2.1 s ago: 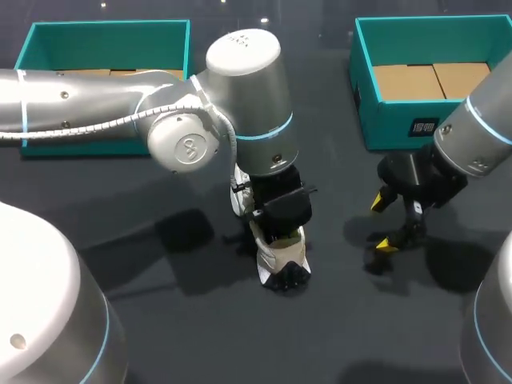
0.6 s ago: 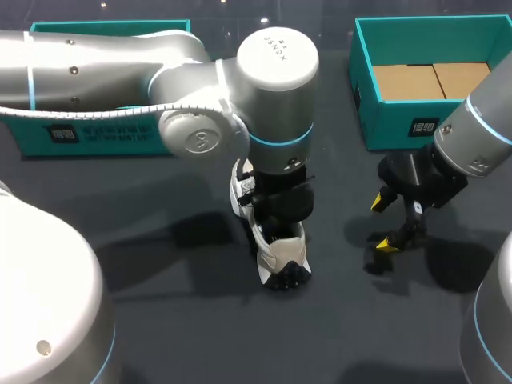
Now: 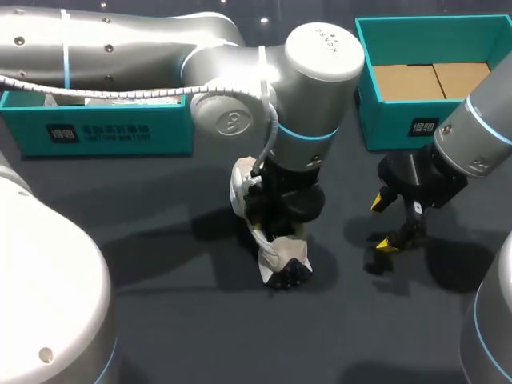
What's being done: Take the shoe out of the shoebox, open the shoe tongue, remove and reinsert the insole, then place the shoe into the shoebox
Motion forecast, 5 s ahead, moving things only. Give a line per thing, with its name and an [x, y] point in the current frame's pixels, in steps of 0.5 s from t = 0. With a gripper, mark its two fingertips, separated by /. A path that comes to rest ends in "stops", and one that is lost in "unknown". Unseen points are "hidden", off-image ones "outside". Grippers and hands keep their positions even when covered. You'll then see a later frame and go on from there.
robot's left gripper: [286, 215]/[257, 226] [290, 204]/[252, 218] [286, 195]/[247, 209] [280, 170]/[241, 186] [264, 144]/[240, 154] [260, 159]/[250, 162] [269, 195]/[257, 197] [270, 199]/[260, 201] [279, 194]/[269, 197] [286, 201]/[260, 214] [293, 196]/[260, 225]

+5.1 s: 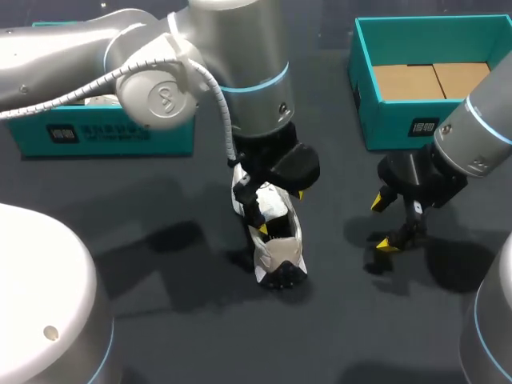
beige and white sneaker: [269, 222] [269, 222] [269, 222] [269, 222] [269, 222] [269, 208] [261, 158] [234, 89] [176, 24] [156, 7] [121, 4]
robot's left gripper: [294, 199]/[264, 230] [283, 199]/[275, 240] [279, 226]/[287, 264] [282, 245]/[292, 281] [282, 260]/[288, 281] [285, 263]/[287, 270] [274, 224]/[275, 231] [236, 145]/[236, 151] [169, 61]/[168, 66] [150, 40]/[148, 44] [93, 28]/[92, 32]

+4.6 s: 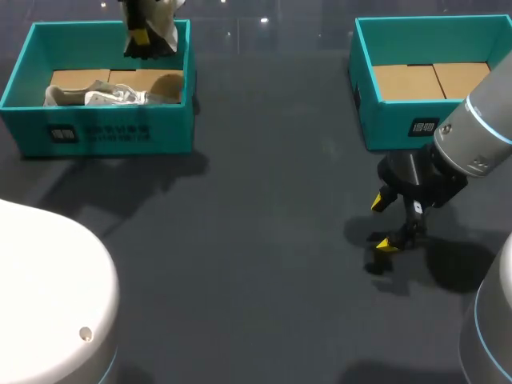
beige and white sneaker: [155, 6] [112, 3] [82, 1] [79, 1] [85, 1] [89, 5] [88, 10] [92, 28] [96, 40] [102, 48] [114, 60]
robot's left gripper: [145, 40]/[144, 44] [79, 27]/[77, 31] [68, 22]/[65, 25] [39, 16]/[33, 18] [37, 13]/[29, 15] [22, 9]/[14, 9] [19, 14]/[12, 13] [29, 27]/[22, 26] [34, 38]/[27, 37] [49, 52]/[42, 51] [57, 62]/[50, 61]

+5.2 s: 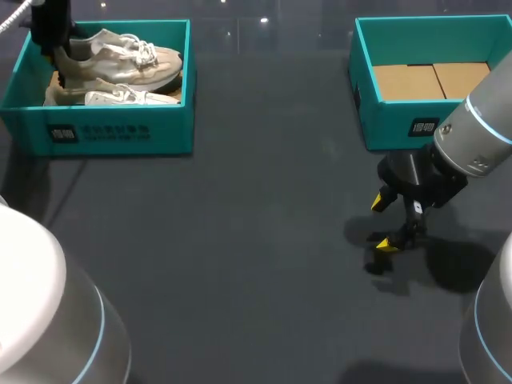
robot's left gripper: [60, 65]/[53, 64] [66, 70]/[59, 69] [71, 73]/[58, 71] [79, 59]/[44, 56] [69, 37]/[31, 34] [61, 58]/[21, 55] [52, 71]/[11, 68] [58, 85]/[18, 82] [68, 98]/[32, 96] [68, 109]/[38, 107] [69, 116]/[43, 115]

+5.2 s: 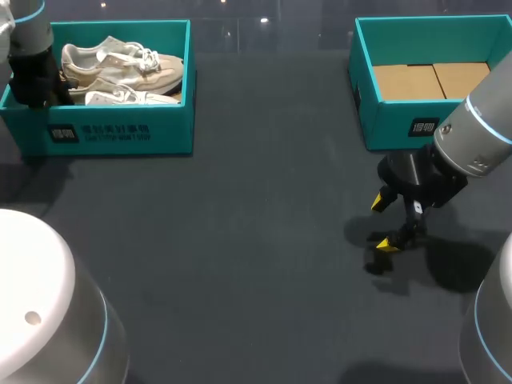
white sneaker with black logo: [112, 106] [110, 102] [102, 92] [92, 66] [82, 40] [91, 54] [108, 81] [134, 125] [179, 157] [221, 190] [252, 219]
robot's left gripper: [66, 119]/[46, 118] [57, 117]/[48, 117] [45, 107]/[37, 107] [30, 74]/[23, 74] [15, 46]/[7, 46] [12, 43]/[3, 42] [23, 75]/[13, 74] [57, 126]/[47, 125] [119, 172]/[110, 171] [138, 181]/[129, 179] [176, 212]/[167, 210]

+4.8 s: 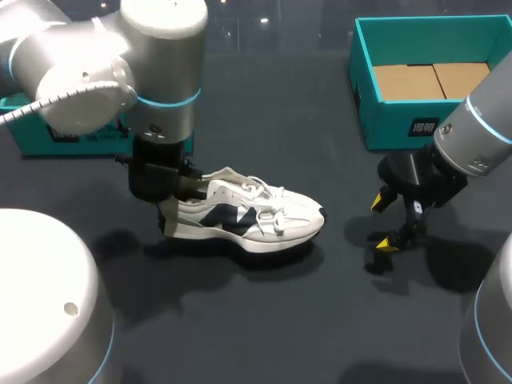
white sneaker with black logo: [241, 211] [269, 230] [280, 234] [287, 242] stops
robot's left gripper: [161, 202]/[152, 201] [192, 217]/[184, 215] [204, 223]/[196, 222] [213, 231]/[205, 230] [215, 235]/[207, 233] [231, 223]/[195, 219] [196, 199]/[147, 204] [170, 197]/[125, 218] [168, 207]/[135, 239] [163, 213]/[143, 248] [163, 218]/[147, 252]

